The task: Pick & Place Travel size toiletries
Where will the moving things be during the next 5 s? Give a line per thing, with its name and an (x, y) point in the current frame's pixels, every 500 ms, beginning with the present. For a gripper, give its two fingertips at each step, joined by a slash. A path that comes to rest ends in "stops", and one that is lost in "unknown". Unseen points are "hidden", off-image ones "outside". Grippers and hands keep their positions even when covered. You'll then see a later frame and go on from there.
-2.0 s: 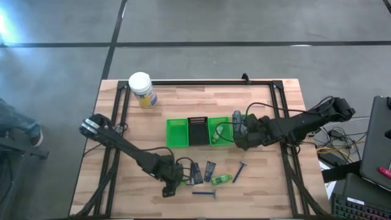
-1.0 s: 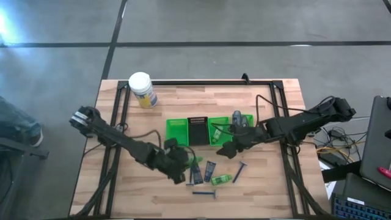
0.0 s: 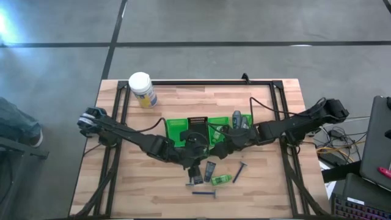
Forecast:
small green bottle: (208, 150) (209, 149) (219, 134) hidden (222, 134) stops
robot's left gripper: (205, 148)/(206, 155) (202, 145)/(205, 154) (188, 142)/(195, 154) (185, 150)/(191, 161) (193, 168)/(190, 181) (199, 162)/(192, 171) (199, 161)/(194, 166) (198, 165)/(193, 168) (197, 170)/(192, 174) (196, 170)/(191, 174) (194, 166)/(191, 170)
robot's right gripper: (207, 153)/(213, 150) (210, 148)/(211, 147) (222, 129)/(225, 126) (216, 136)/(224, 129) (238, 164)/(242, 151) (240, 165)/(245, 154) stops

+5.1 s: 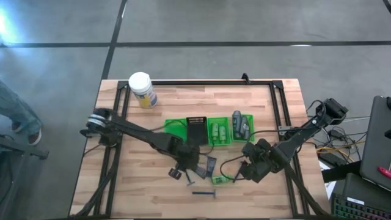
dark blue tube: (198, 171) (195, 132) (197, 132) (199, 133) (199, 133) (199, 133) (199, 133) (199, 133) (199, 133) hidden (199, 133)
dark blue tube: (211, 166) (211, 166) (211, 166) (211, 166) (211, 166) (211, 166) (211, 166) hidden hidden hidden (192, 132)
robot's left gripper: (192, 163)/(189, 168) (193, 136)/(196, 137) (194, 137)/(200, 137) (196, 153)/(200, 161) (177, 160)/(181, 167) (167, 157)/(171, 165) (152, 148)/(153, 157) (149, 147)/(149, 155) (148, 148)/(147, 156) (149, 144)/(149, 152) (153, 157)/(149, 166)
robot's right gripper: (241, 163)/(248, 154) (242, 155)/(249, 148) (243, 152)/(250, 145) (237, 166)/(241, 155) (234, 165)/(237, 158) (225, 168)/(231, 163) (204, 169)/(215, 168) (202, 174)/(213, 173) (203, 169)/(208, 169) (195, 139)/(202, 138) (197, 153)/(208, 147)

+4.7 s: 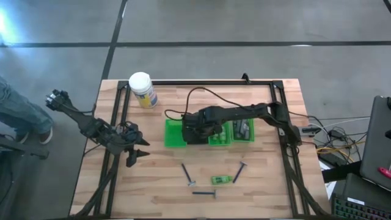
blue disposable razor: (188, 175) (188, 175) (188, 175) (187, 173) (186, 169) (173, 131) (173, 133) stops
robot's left gripper: (149, 145)/(149, 153) (162, 166)/(157, 174) (185, 170)/(179, 177) (190, 172)/(185, 177) (184, 170)/(184, 171) (177, 134)/(177, 134) (170, 128)/(172, 128) (181, 153)/(180, 161) (198, 176)/(197, 185) (200, 186)/(198, 196) (201, 188)/(200, 193)
robot's right gripper: (193, 138)/(203, 135) (209, 166)/(222, 161) (234, 171)/(246, 170) (242, 164)/(253, 163) (243, 165)/(252, 163) (241, 159)/(249, 158) (238, 159)/(246, 158) (235, 164)/(244, 161) (239, 164)/(250, 162) (240, 164)/(252, 162) (243, 163)/(253, 160)

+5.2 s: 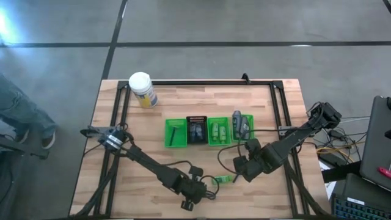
blue disposable razor: (205, 193) (194, 176) (173, 134) (174, 128) (178, 133) stops
small green bottle: (222, 180) (222, 180) (222, 180) (222, 180) (222, 180) hidden hidden hidden (209, 170) (212, 156) (216, 142)
robot's left gripper: (201, 189)/(201, 190) (192, 179)/(192, 179) (173, 136)/(173, 136) (173, 131)/(177, 131) (179, 154)/(180, 160) (177, 157)/(178, 162) (178, 155)/(179, 161) (178, 163)/(177, 170) (194, 161)/(191, 167) (191, 152)/(189, 159) (174, 149)/(174, 156)
robot's right gripper: (244, 162)/(254, 160) (247, 151)/(255, 150) (249, 149)/(257, 148) (249, 149)/(257, 148) (234, 182)/(235, 172) (230, 189)/(229, 175) (223, 187)/(224, 176) (221, 177)/(221, 172) (212, 176)/(213, 172) (218, 169)/(220, 164) (215, 135)/(220, 134)

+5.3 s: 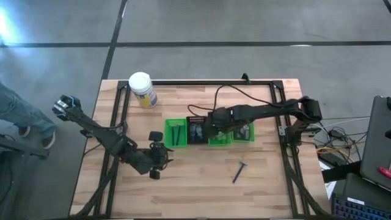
blue disposable razor: (239, 172) hidden hidden hidden hidden (212, 171) (193, 166) (182, 160) (179, 159) (178, 159) (175, 152)
robot's right gripper: (213, 132)/(221, 130) (241, 170)/(239, 158) (244, 176)/(238, 167) (243, 176)/(237, 169) (241, 175)/(240, 173) (218, 176)/(218, 175) (197, 169)/(197, 169) (188, 165)/(188, 164) (185, 164)/(185, 163) (185, 164)/(185, 164) (186, 164)/(188, 160)

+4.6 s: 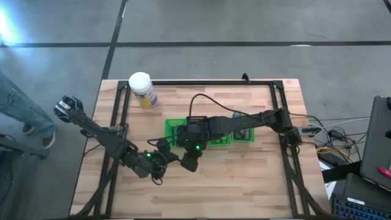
blue disposable razor: (178, 159) (174, 150) (171, 142) (173, 131) (177, 128) (175, 131) (175, 135) stops
robot's left gripper: (178, 157)/(178, 158) (173, 154)/(173, 155) (168, 144)/(169, 145) (174, 135)/(175, 134) (180, 134)/(181, 134) (174, 136)/(175, 136) (173, 137)/(177, 136) (180, 153)/(181, 159) (179, 107)/(179, 109) (137, 50)/(139, 51) (130, 42)/(133, 44)
robot's right gripper: (185, 165)/(185, 164) (187, 163)/(190, 156) (213, 125)/(226, 116) (221, 130)/(233, 123) (224, 132)/(235, 124) (224, 132)/(236, 124) (225, 132)/(236, 124) (207, 162)/(210, 151) (210, 107)/(215, 102) (233, 65)/(240, 62) (229, 51)/(237, 44)

